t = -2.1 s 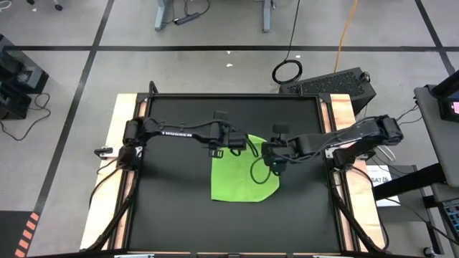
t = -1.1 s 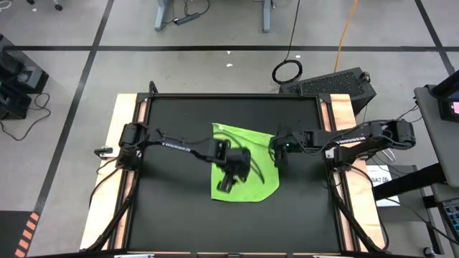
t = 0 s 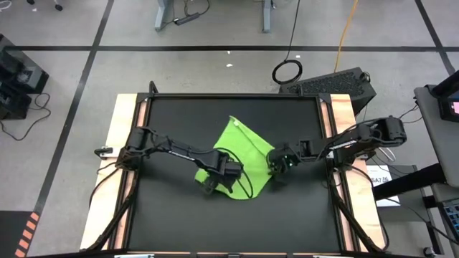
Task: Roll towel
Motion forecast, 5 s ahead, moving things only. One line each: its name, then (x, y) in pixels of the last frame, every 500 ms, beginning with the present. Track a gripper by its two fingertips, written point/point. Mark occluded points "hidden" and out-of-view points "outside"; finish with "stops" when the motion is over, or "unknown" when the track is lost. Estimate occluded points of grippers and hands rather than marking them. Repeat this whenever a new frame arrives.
right gripper: (270, 161)/(268, 174) (270, 163)/(269, 175) (270, 165)/(271, 176) (270, 165)/(270, 175) (269, 164)/(269, 173) (269, 165)/(269, 171) (268, 166)/(268, 171) (267, 166)/(268, 171) (271, 166)/(272, 171) (282, 166)/(283, 171) (276, 164)/(275, 171)

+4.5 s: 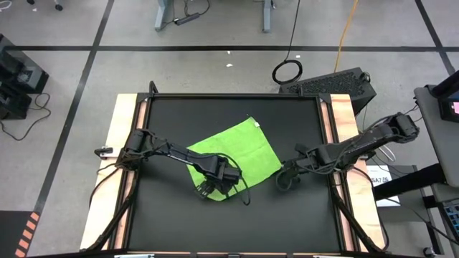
left gripper: (208, 185)/(213, 188) (208, 186)/(215, 188) (208, 187)/(218, 187) (209, 188)/(220, 187) (212, 194)/(228, 196) (211, 193)/(223, 192) (201, 189)/(216, 190) (193, 188)/(207, 191) (187, 188)/(201, 193) (190, 188)/(202, 193) (189, 185)/(201, 188)
right gripper: (282, 166)/(283, 171) (276, 164)/(275, 171) (271, 162)/(268, 172) (265, 161)/(261, 173) (263, 156)/(261, 168) (264, 156)/(262, 168) (266, 156)/(264, 168) (267, 159)/(265, 170) (267, 161)/(265, 171) (264, 160)/(263, 171) (258, 159)/(259, 168)

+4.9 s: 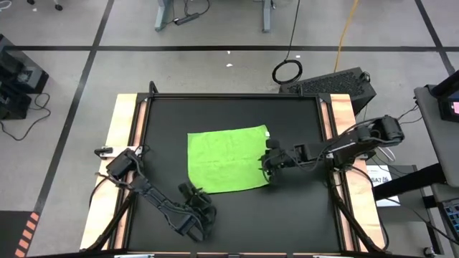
left gripper: (189, 185)/(202, 188) (187, 185)/(197, 188) (184, 185)/(192, 188) (183, 187)/(188, 189) (184, 189)/(187, 191) (184, 186)/(191, 189) (186, 185)/(195, 189) (188, 181)/(196, 187) (183, 184)/(186, 187) (184, 190)/(187, 191) (190, 177)/(200, 187)
right gripper: (258, 160)/(259, 169) (258, 157)/(258, 166) (258, 155)/(258, 163) (258, 154)/(258, 161) (260, 154)/(260, 161) (261, 154)/(261, 161) (261, 154)/(261, 161) (261, 154)/(261, 161) (261, 154)/(261, 161) (262, 154)/(262, 161) (267, 155)/(267, 163)

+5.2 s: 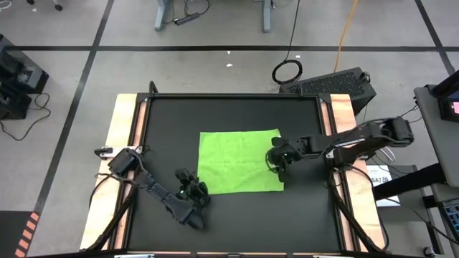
left gripper: (195, 173)/(205, 185) (199, 170)/(210, 182) (203, 168)/(214, 179) (207, 166)/(219, 176) (201, 171)/(209, 181) (197, 176)/(202, 185) (195, 182)/(200, 189) (195, 188)/(199, 192) (197, 184)/(202, 190) (199, 189)/(202, 192) (199, 188)/(201, 190)
right gripper: (271, 156)/(271, 163) (275, 165)/(274, 173) (278, 174)/(276, 183) (282, 183)/(279, 193) (286, 183)/(281, 193) (289, 183)/(282, 192) (288, 186)/(281, 193) (285, 193)/(282, 196) stops

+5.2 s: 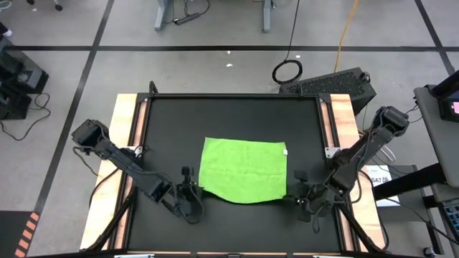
green towel: (243, 170) (246, 162) (247, 159) stops
left gripper: (199, 187)/(201, 188) (202, 167)/(204, 168) (208, 150)/(210, 152) (205, 142)/(207, 143) (204, 141)/(206, 143) (204, 145)/(208, 147) (204, 144)/(211, 148) stops
right gripper: (286, 195)/(284, 197) (291, 176)/(289, 178) (292, 159)/(290, 161) (291, 146)/(288, 148) (289, 145)/(287, 147) (286, 150)/(284, 153) (289, 154)/(283, 162) (291, 149)/(287, 156) (288, 144)/(285, 151) stops

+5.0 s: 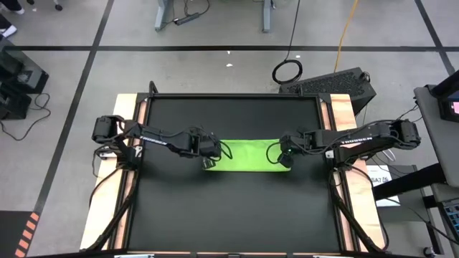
left gripper: (207, 144)/(213, 147) (207, 144)/(212, 147) (207, 144)/(214, 147) (206, 140)/(214, 143) (206, 139)/(215, 144) (208, 142)/(214, 152) (210, 145)/(214, 160) (216, 147)/(219, 163) (218, 140)/(221, 157) (220, 134)/(223, 150) (225, 136)/(228, 152)
right gripper: (285, 143)/(283, 149) (285, 143)/(283, 149) (282, 145)/(279, 154) (277, 153)/(272, 164) (276, 160)/(273, 168) (277, 161)/(274, 168) (276, 162)/(273, 168) (273, 160)/(271, 167) (274, 161)/(272, 168) (267, 172)/(265, 180) (269, 169)/(268, 178)

